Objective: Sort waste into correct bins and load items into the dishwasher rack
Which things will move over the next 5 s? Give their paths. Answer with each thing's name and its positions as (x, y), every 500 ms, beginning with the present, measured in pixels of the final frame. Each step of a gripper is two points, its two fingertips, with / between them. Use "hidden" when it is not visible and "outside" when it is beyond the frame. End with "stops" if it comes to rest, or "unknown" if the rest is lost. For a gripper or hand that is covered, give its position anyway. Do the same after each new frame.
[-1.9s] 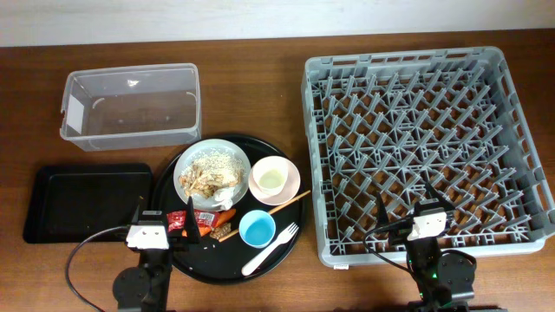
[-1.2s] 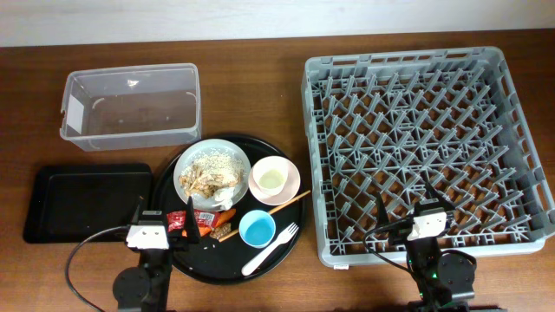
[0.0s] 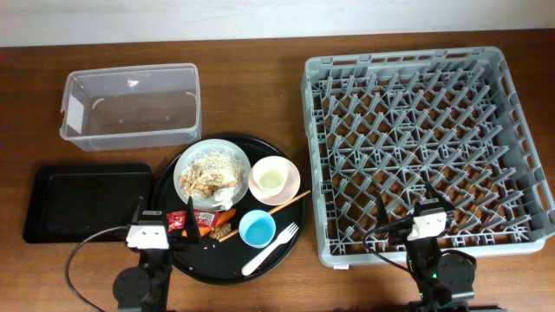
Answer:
crumpled white napkin: (225, 198) (225, 198) (225, 198) (225, 198) (225, 198) (225, 198) hidden (211, 181) (177, 141) hidden (159, 130)
robot's left gripper: (140, 198)/(187, 198) (140, 198)/(187, 198) (140, 198)/(187, 197) (133, 190)/(183, 190) (141, 175)/(189, 176) (178, 184)/(218, 182) (210, 200)/(231, 201) (213, 181)/(219, 181) (146, 100)/(163, 98) (157, 157)/(188, 151) (186, 221)/(220, 219)
robot's right gripper: (379, 194)/(425, 184) (379, 194)/(425, 184) (379, 193)/(425, 184) (383, 193)/(429, 185) (386, 182)/(434, 172) (379, 178)/(424, 176) stops

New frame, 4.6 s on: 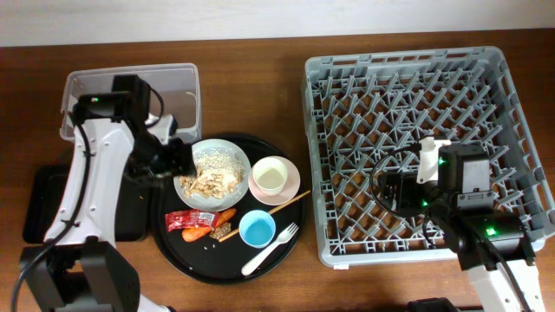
red wrapper: (193, 220) (193, 220) (193, 221) (190, 219) hidden hidden (128, 119) stops
cream cup: (271, 177) (271, 177) (271, 177) (271, 177) (271, 177) (271, 177) (271, 177) (271, 177) (269, 177) (290, 144) (313, 138)
robot's left gripper: (164, 181)/(196, 174) (184, 224)/(220, 224) (189, 224)/(224, 226) (190, 223)/(217, 225) (200, 217)/(200, 217) (155, 85)/(155, 85) (161, 95)/(188, 90) (239, 156)/(264, 156) (256, 177)/(256, 177) (269, 140)/(269, 140) (306, 134)/(306, 134)
robot's right gripper: (379, 179)/(424, 178) (379, 180)/(424, 179) (379, 180)/(424, 179) (379, 180)/(424, 179) (379, 180)/(424, 179) (379, 180)/(424, 179) (379, 180)/(424, 179) (379, 181)/(424, 180) (379, 183)/(424, 182) (355, 163)/(394, 150) (324, 175)/(336, 140)

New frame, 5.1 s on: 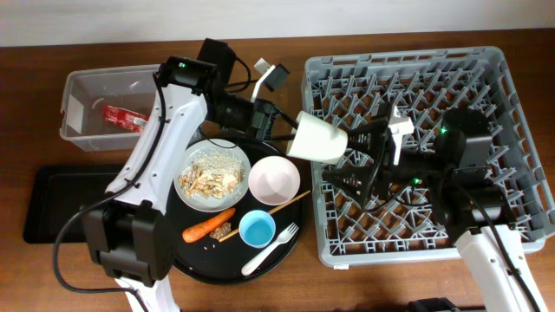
cream cup: (317, 139) (317, 139) (321, 146) (320, 148) (322, 139) (322, 138) (403, 139) (485, 183) (492, 200) stops
robot's left gripper: (306, 133)/(306, 133) (307, 132)/(307, 132) (310, 139)/(310, 139) (310, 138)/(310, 138) (312, 133)/(313, 134) (245, 122)/(253, 122) (185, 129)/(196, 128) (183, 131)/(193, 129) (183, 132)/(193, 131) (182, 139)/(194, 137) (220, 180)/(237, 182)
robot's right gripper: (324, 174)/(335, 140) (327, 165)/(334, 142) (326, 162)/(333, 130) (323, 163)/(330, 138) (324, 160)/(328, 142) (324, 154)/(332, 142) (395, 152)/(420, 154) (493, 180)/(520, 194) (482, 192)/(511, 210) (463, 170)/(499, 193) (397, 149)/(432, 153)

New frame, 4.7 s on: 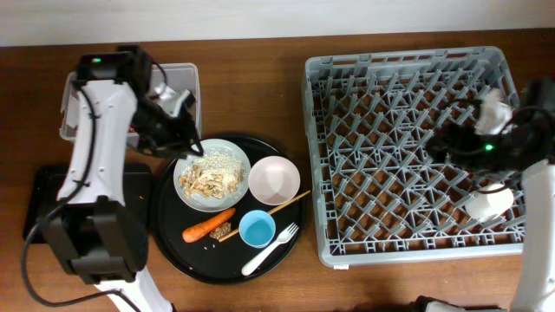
blue cup: (258, 229) (257, 228) (257, 228) (262, 220) (290, 181) (318, 141) (353, 131) (402, 125) (451, 120) (504, 149) (506, 151)
robot's left gripper: (189, 157)/(204, 154) (223, 203)/(240, 206) (227, 217)/(248, 221) (241, 224)/(241, 224) (277, 123)/(277, 123) (302, 122)/(302, 122) (304, 124)/(304, 124) (278, 124)/(299, 139) (247, 132)/(279, 146) stops
robot's right gripper: (423, 146)/(458, 157) (402, 153)/(440, 158) (405, 154)/(443, 159) (405, 154)/(443, 159) (381, 146)/(413, 141) (355, 151)/(357, 120) (333, 157)/(331, 134) (332, 152)/(339, 138) (447, 135)/(471, 140) (505, 152)/(525, 166) (502, 144)/(528, 162)

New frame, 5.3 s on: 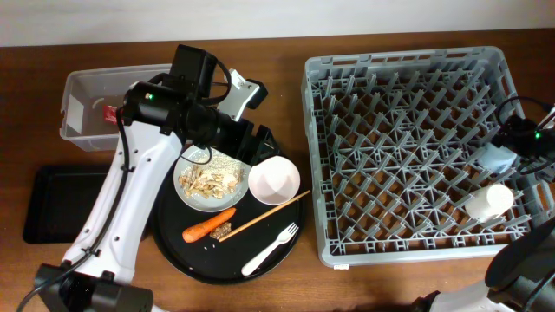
pink bowl: (274, 180) (274, 180) (274, 180) (274, 180) (274, 180) (274, 180) (274, 180) (272, 187) (269, 169) (403, 104) (503, 67)
grey plate with food scraps: (212, 175) (212, 175) (212, 175) (212, 175) (212, 175) (212, 175) (212, 175) (212, 175) (205, 181) stops
white plastic fork: (270, 249) (270, 249) (270, 249) (270, 249) (270, 249) (270, 249) (270, 249) (270, 249) (278, 240) stops
robot's left gripper: (245, 136)/(277, 150) (220, 147)/(259, 157) (142, 162)/(186, 145) (136, 163)/(180, 145) stops
robot's right gripper: (495, 140)/(531, 165) (430, 119)/(464, 130) (287, 159)/(316, 136) (279, 177)/(304, 158) (275, 183)/(298, 164) (269, 185)/(291, 166) (263, 162)/(284, 142) (272, 174)/(284, 161) (282, 161)/(282, 161) (422, 59)/(422, 59) (525, 71)/(525, 71)

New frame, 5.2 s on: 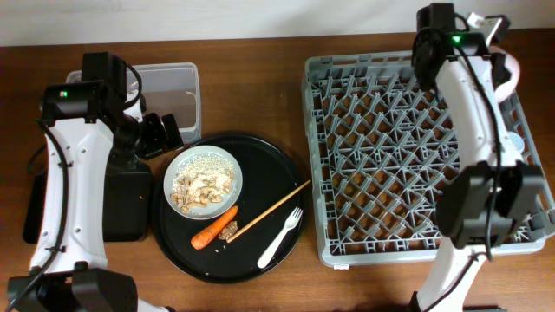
pink bowl: (502, 75) (465, 84) (449, 84) (453, 93) hidden hidden hidden hidden hidden hidden hidden
robot's left gripper: (136, 165)/(180, 146) (135, 165)/(179, 147) (134, 166)/(178, 147) (134, 165)/(178, 147) (134, 165)/(178, 146) (134, 164)/(178, 145) (161, 166)/(208, 160) (171, 180)/(218, 179) (169, 170)/(214, 163) (233, 181)/(272, 185) (234, 189)/(266, 193)
robot's right gripper: (505, 78)/(505, 78) (468, 88)/(469, 88) (453, 88)/(453, 88) (463, 87)/(463, 87) (433, 111)/(454, 102) (421, 109)/(467, 114) (332, 140)/(377, 138) (326, 144)/(373, 148) (346, 140)/(393, 147) (399, 135)/(447, 149) (399, 136)/(447, 148)

